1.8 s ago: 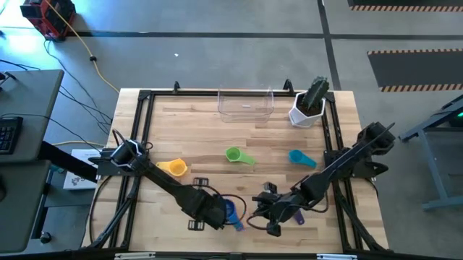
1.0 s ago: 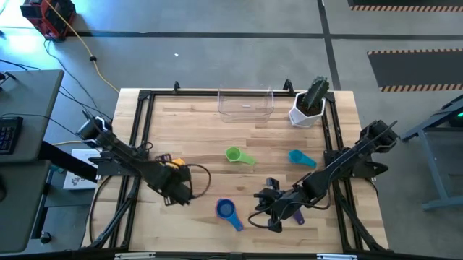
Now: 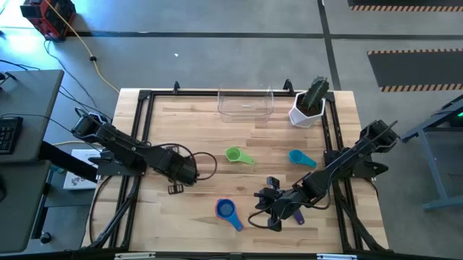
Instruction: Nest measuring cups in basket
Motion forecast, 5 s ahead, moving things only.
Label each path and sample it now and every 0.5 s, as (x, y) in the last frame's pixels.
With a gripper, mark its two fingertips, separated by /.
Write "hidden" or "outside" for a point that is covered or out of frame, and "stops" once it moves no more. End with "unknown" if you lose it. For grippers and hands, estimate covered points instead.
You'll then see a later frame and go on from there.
yellow measuring cup: hidden (173, 168) (173, 168) hidden hidden hidden hidden hidden hidden hidden (212, 216)
robot's left gripper: (177, 170)/(178, 173) (181, 179)/(181, 182) (176, 176)/(176, 179) (178, 172)/(178, 175) (181, 171)/(181, 174) (179, 171)/(179, 174) (180, 170)/(180, 173) (180, 172)/(180, 172) (191, 187)/(190, 187) (201, 208)/(201, 208) (206, 221)/(206, 221)
robot's right gripper: (256, 209)/(256, 208) (256, 209)/(256, 209) (256, 209)/(256, 209) (256, 209)/(256, 209) (256, 208)/(256, 208) (256, 208)/(256, 208) (256, 209)/(256, 209) (257, 210)/(257, 210) (257, 211)/(257, 211) (252, 214)/(252, 214) (246, 214)/(246, 214)

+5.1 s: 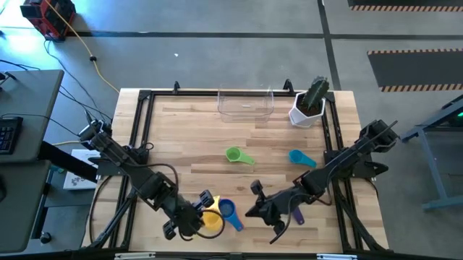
yellow measuring cup: (212, 216) (207, 214) (201, 212) (192, 207) (193, 206) (194, 206) (193, 205) hidden hidden (195, 208) (195, 208)
robot's left gripper: (205, 224)/(205, 224) (202, 232)/(202, 232) (191, 218)/(191, 218) (187, 219)/(186, 219) (191, 214)/(190, 215) (192, 213)/(190, 216) (194, 211)/(193, 215) (196, 199)/(195, 203) stops

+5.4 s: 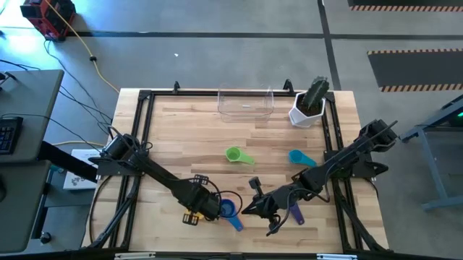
yellow measuring cup: (195, 209) (195, 209) (196, 209) (196, 209) (196, 210) (195, 211) (195, 215) hidden hidden hidden (216, 238)
robot's left gripper: (199, 199)/(198, 202) (198, 201)/(197, 204) (199, 199)/(198, 205) (197, 199)/(195, 205) (197, 201)/(197, 202) (201, 204)/(201, 204) (193, 207)/(193, 207) (187, 207)/(187, 207) (190, 230)/(190, 230) (216, 235)/(216, 235) (219, 231)/(219, 232)
robot's right gripper: (242, 214)/(242, 214) (242, 214)/(242, 214) (242, 214)/(242, 214) (242, 214)/(242, 214) (242, 212)/(242, 212) (243, 209)/(243, 209) (240, 201)/(240, 201) (238, 185)/(238, 185) (237, 186)/(237, 186) (250, 187)/(250, 187) (254, 198)/(254, 198)

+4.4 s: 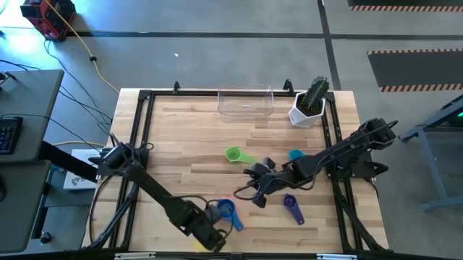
yellow measuring cup: hidden (216, 238) (212, 233) (207, 229) (206, 229) (206, 228) (207, 226) (207, 226) (207, 225) (212, 221) (215, 216)
blue measuring cup: (229, 214) (229, 214) (229, 214) (229, 214) (228, 214) (225, 213) (223, 212) (223, 212) (220, 216) stops
pink measuring cup: (229, 213) (229, 213) (229, 213) (229, 213) (228, 213) (225, 212) (223, 212) (223, 212) (220, 215) stops
robot's left gripper: (212, 236)/(212, 236) (220, 231)/(220, 231) (206, 227)/(207, 227) (201, 225)/(201, 225) (200, 224)/(200, 224) (199, 224)/(199, 224) (199, 223)/(199, 223) (200, 222)/(200, 222) (200, 221)/(201, 221) (202, 220)/(202, 220) (211, 216)/(211, 216)
robot's right gripper: (248, 184)/(248, 184) (254, 197)/(254, 197) (251, 203)/(251, 203) (243, 210)/(243, 210) (238, 214)/(238, 214) (231, 209)/(231, 209) (236, 210)/(236, 210) (237, 217)/(237, 217) (229, 223)/(229, 223) (227, 223)/(227, 223) (240, 210)/(240, 210)

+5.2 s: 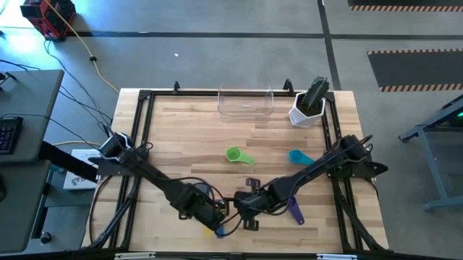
robot's left gripper: (212, 213)/(212, 213) (210, 213)/(211, 212) (210, 213)/(210, 213) (209, 213)/(211, 212) (208, 213)/(212, 212) (197, 229)/(201, 229) (197, 228)/(201, 229) (202, 224)/(205, 226) (208, 224)/(211, 226) stops
robot's right gripper: (241, 207)/(241, 207) (243, 207)/(243, 207) (244, 207)/(244, 207) (244, 207)/(244, 207) (246, 207)/(246, 207) (247, 207)/(247, 207) (246, 212)/(246, 212) (248, 218)/(248, 218) (239, 226)/(239, 226) (230, 225)/(230, 225) (232, 229)/(232, 229)

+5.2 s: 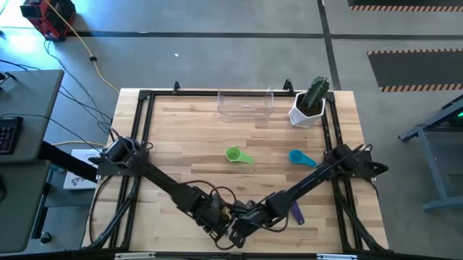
green measuring cup: (239, 155) (239, 155) (239, 155) (239, 155) (239, 155) (239, 155) (239, 155) (237, 157) (232, 168) (227, 194) (227, 200)
robot's left gripper: (209, 224)/(212, 227) (205, 207)/(207, 211) (194, 172)/(197, 176) (179, 151)/(182, 154) (176, 144)/(179, 147) (176, 147)/(179, 149) stops
robot's right gripper: (232, 229)/(232, 229) (228, 210)/(228, 210) (231, 176)/(231, 176) (234, 149)/(235, 148) (233, 141)/(236, 138) (233, 148)/(236, 145) (235, 150)/(237, 148) (236, 151)/(236, 151) (233, 161)/(233, 161) (230, 187)/(230, 187) (230, 190)/(230, 190)

